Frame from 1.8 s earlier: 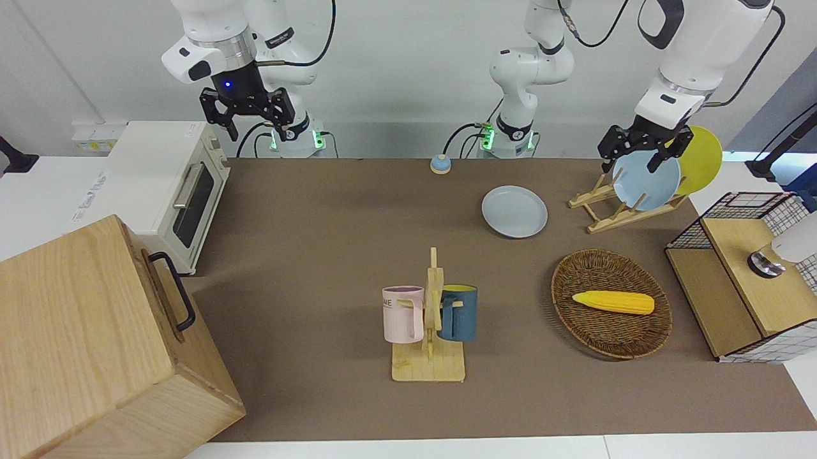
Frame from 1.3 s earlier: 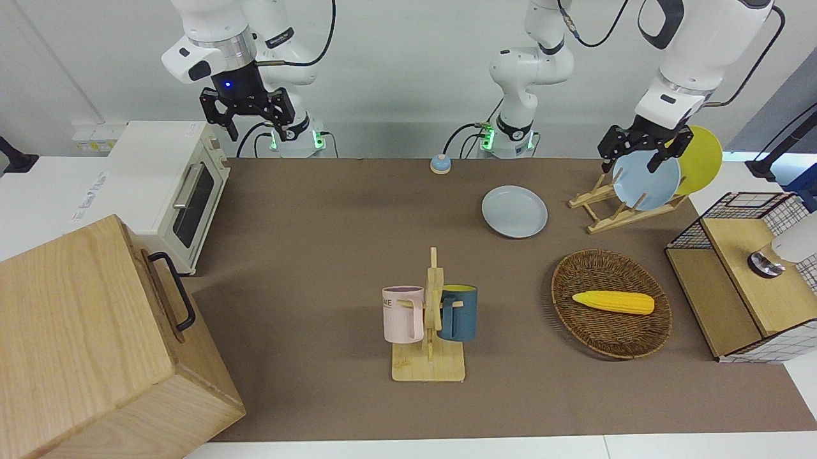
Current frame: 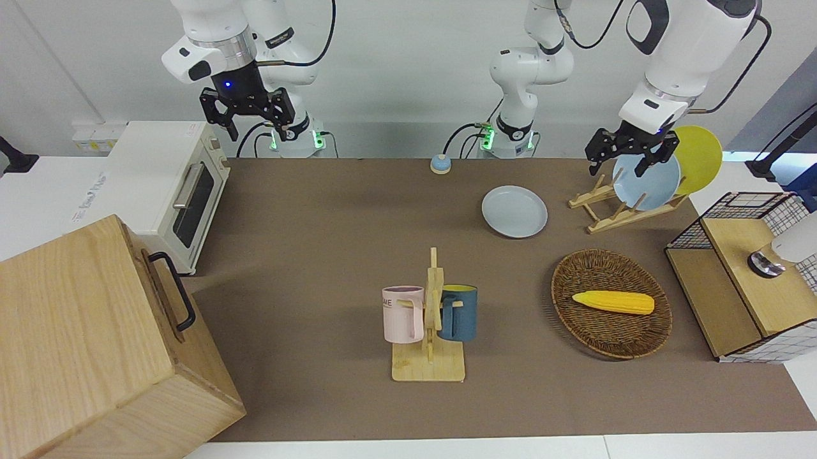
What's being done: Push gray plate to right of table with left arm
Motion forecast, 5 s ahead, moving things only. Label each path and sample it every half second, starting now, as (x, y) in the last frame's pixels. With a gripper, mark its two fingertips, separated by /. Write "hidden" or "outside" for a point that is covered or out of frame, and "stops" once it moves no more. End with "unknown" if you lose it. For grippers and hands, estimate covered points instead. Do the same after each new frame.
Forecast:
gray plate: (514, 212) (514, 212) (514, 212) (514, 212) (514, 212) (514, 212) (514, 212) (512, 212) (507, 212) (488, 211) (467, 210)
right gripper: (592, 176)/(638, 176) (577, 193)/(616, 193) (560, 205)/(596, 205) (544, 200)/(577, 200) (535, 200)/(566, 201) (536, 207)/(554, 207) (536, 212)/(545, 212) (536, 212)/(540, 212) (531, 212)/(535, 212) (513, 211)/(516, 211) (491, 210)/(495, 210)

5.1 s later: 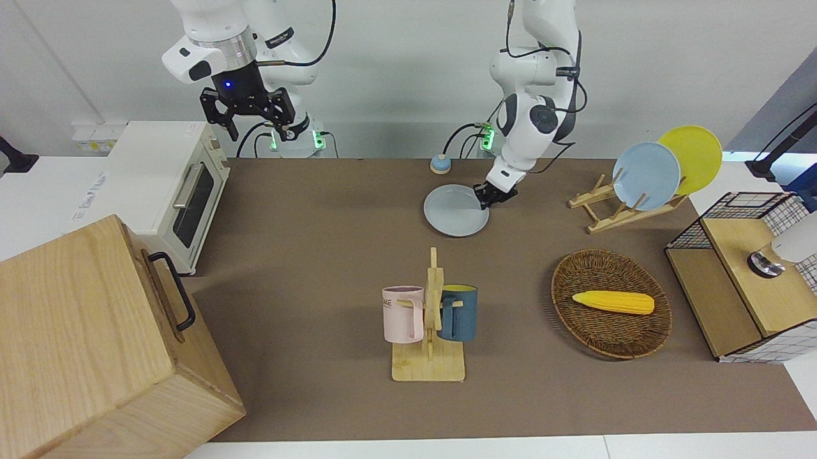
gray plate: (456, 210) (436, 209) (408, 207) (389, 210) (371, 214) (362, 215) stops
right gripper: (481, 209)/(485, 209) (460, 206)/(464, 206) (434, 204)/(438, 204) (417, 208)/(421, 208) (398, 212)/(402, 212) (385, 216)/(399, 216) (383, 215)/(414, 217) (421, 213)/(454, 214) (502, 213)/(540, 214) (565, 183)/(607, 183) (582, 163)/(624, 162)

